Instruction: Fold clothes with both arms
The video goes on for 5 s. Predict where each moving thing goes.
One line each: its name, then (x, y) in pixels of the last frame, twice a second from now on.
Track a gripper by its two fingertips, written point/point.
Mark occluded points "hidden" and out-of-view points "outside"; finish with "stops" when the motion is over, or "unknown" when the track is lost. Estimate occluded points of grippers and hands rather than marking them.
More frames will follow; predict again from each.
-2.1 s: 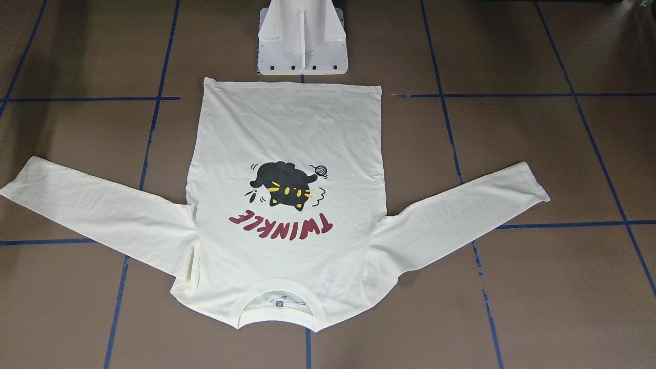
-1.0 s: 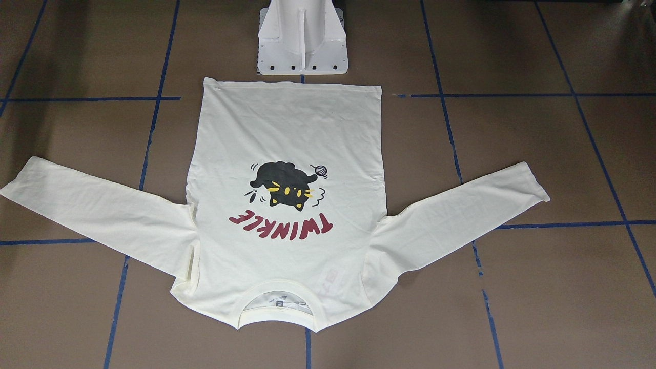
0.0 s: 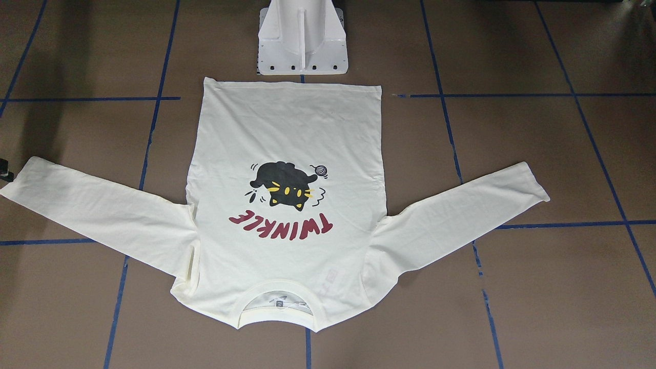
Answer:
cream long-sleeve shirt: (284, 206) (284, 206) (284, 206) (284, 206) (285, 206) (285, 206) (290, 206) (298, 206) (305, 206) stops
robot's right gripper: (12, 179)/outside (12, 187)/outside (13, 198)/outside (14, 193)/outside (12, 193)/(4, 194) (19, 192)/(19, 192) (50, 192)/(50, 192) (123, 196)/(122, 196) (237, 202)/(237, 202) (332, 199)/(332, 199) (376, 196)/(376, 196)

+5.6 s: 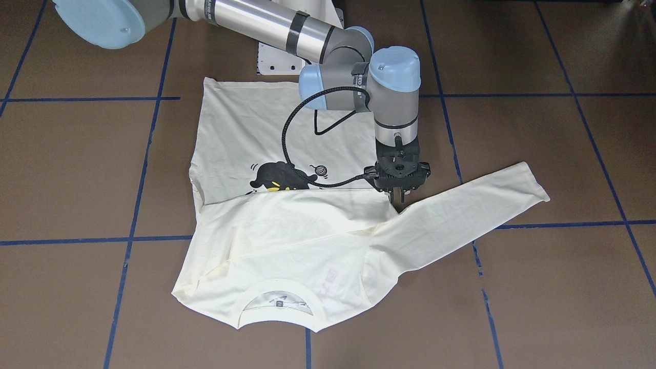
cream long-sleeve shirt: (311, 206) (311, 206) (311, 206) (311, 206) (311, 206) (310, 206) (308, 206) (301, 207) (296, 206) (292, 206) (287, 205)
robot's left gripper: outside (641, 174)/(606, 164) (589, 188)/(558, 182) (569, 197)/(542, 191) (558, 199)/(533, 194) (546, 201)/(533, 198) (528, 197)/(527, 197) (438, 189)/(437, 189) (284, 198)/(283, 198) (218, 197)/(217, 197) (200, 184)/(198, 183)
robot's right gripper: (399, 202)/(396, 202) (415, 196)/(379, 199) (337, 197)/(295, 200) (271, 191)/(230, 196) (263, 192)/(222, 196) (262, 193)/(221, 196) (259, 192)/(218, 196) (195, 186)/(152, 192) (108, 164)/(61, 169) (78, 158)/(30, 164) (78, 161)/(30, 166)

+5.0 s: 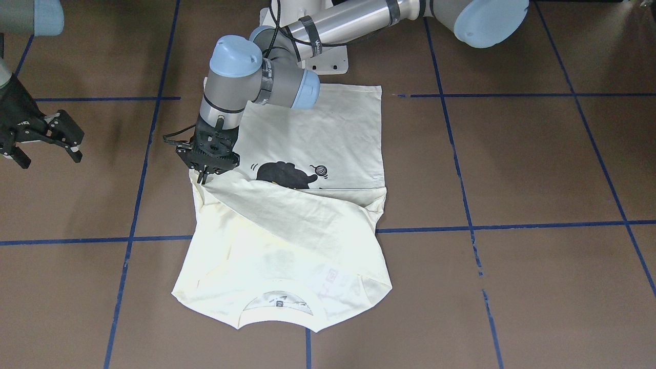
robot's left gripper: (200, 183)/(198, 183) (209, 190)/(195, 187) (308, 194)/(277, 186) (366, 182)/(338, 175) (372, 182)/(345, 175) (373, 182)/(345, 176) (375, 184)/(347, 177) (376, 183)/(347, 177) (395, 149)/(369, 148) (393, 111)/(371, 115) (388, 104)/(368, 109)
robot's right gripper: (78, 161)/(30, 166) (83, 161)/(36, 166) (169, 135)/(132, 136) (224, 107)/(197, 104) (226, 94)/(206, 86) (222, 89)/(203, 81) (217, 87)/(201, 81) (209, 83)/(209, 83) (212, 75)/(212, 75) stops

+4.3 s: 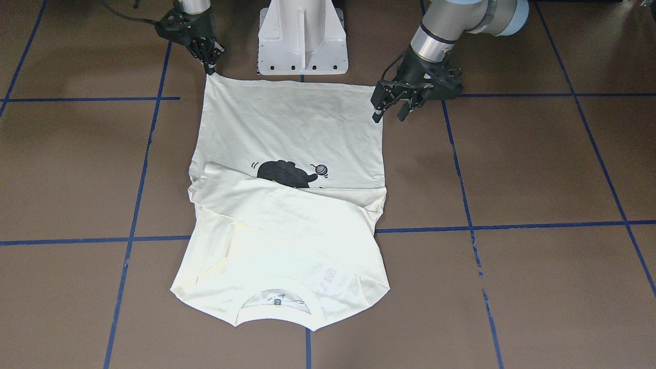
cream long-sleeve shirt: (286, 204) (286, 204) (286, 204) (286, 204) (286, 204) (286, 204) (287, 199) (289, 191) (290, 189) (291, 205) (292, 218)
robot's left gripper: (398, 120)/(374, 121) (388, 104)/(368, 109) (388, 101)/(368, 106) (388, 92)/(369, 98) (386, 89)/(369, 95) (380, 90)/(373, 92) (373, 85)/(373, 85) (369, 61)/(368, 61) (364, 59)/(363, 59) (369, 107)/(369, 107) (392, 179)/(391, 179)
robot's right gripper: (211, 76)/(211, 76) (211, 77)/(210, 77) (211, 77)/(210, 77) (211, 77)/(210, 77) (210, 77)/(210, 77) (210, 77)/(210, 77) (209, 77)/(209, 77) (196, 75)/(195, 75) (198, 77)/(197, 77) (201, 117)/(201, 117) (184, 195)/(184, 194)

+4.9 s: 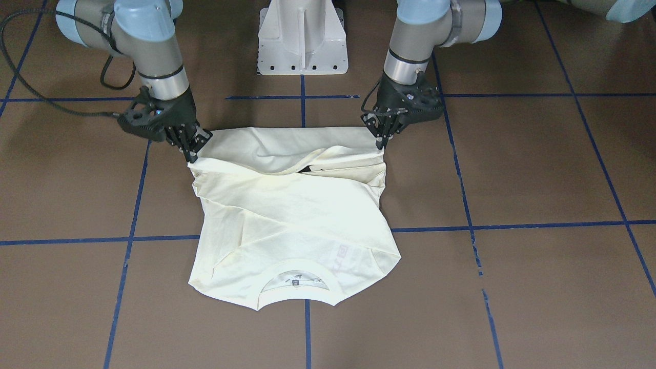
cream long-sleeve shirt: (292, 216) (292, 223) (292, 230) (292, 231) (292, 231) (292, 231) (292, 231) (292, 231) (291, 229) (288, 224) (269, 185)
robot's left gripper: (385, 162)/(385, 163) (404, 217)/(403, 217) (408, 247)/(408, 247) (406, 254)/(405, 255) (410, 254)/(400, 256) (405, 240)/(392, 242) (404, 234)/(391, 236) (406, 236)/(393, 237) (409, 238)/(396, 239) (410, 239)/(398, 240) (404, 233)/(392, 234)
robot's right gripper: (190, 176)/(189, 176) (180, 235)/(180, 235) (182, 265)/(182, 265) (183, 270)/(182, 269) (199, 272)/(187, 268) (196, 230)/(181, 225) (197, 195)/(180, 188) (201, 184)/(183, 177) (201, 177)/(188, 172) (196, 163)/(195, 163) (219, 90)/(218, 90)

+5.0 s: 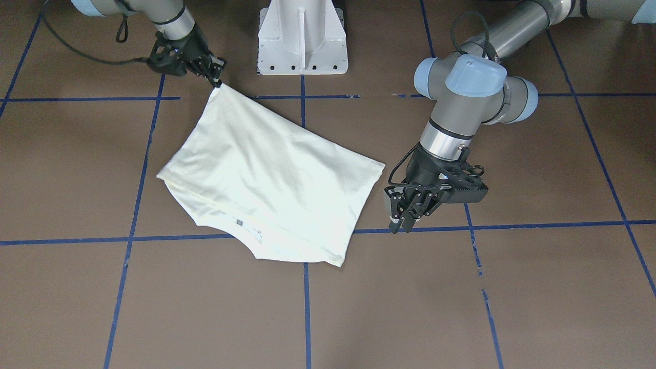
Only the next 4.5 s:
cream long-sleeve shirt: (269, 184) (264, 173) (259, 162) (254, 151) (254, 151) (254, 151) (254, 151) (263, 158) (285, 178) (308, 197)
robot's left gripper: (404, 233)/(392, 233) (390, 217)/(378, 217) (373, 180)/(358, 182) (379, 161)/(361, 164) (375, 152)/(358, 157) (372, 153)/(359, 157) (367, 156)/(365, 156) (382, 170)/(382, 170) (398, 240)/(398, 240) (391, 287)/(379, 290)
robot's right gripper: (219, 89)/(219, 89) (233, 50)/(226, 49) (229, 70)/(204, 64) (213, 90)/(188, 84) (204, 108)/(177, 103) (202, 111)/(176, 105) (202, 111)/(175, 105) (202, 112)/(176, 105) (204, 112)/(177, 106) (223, 115)/(196, 109)

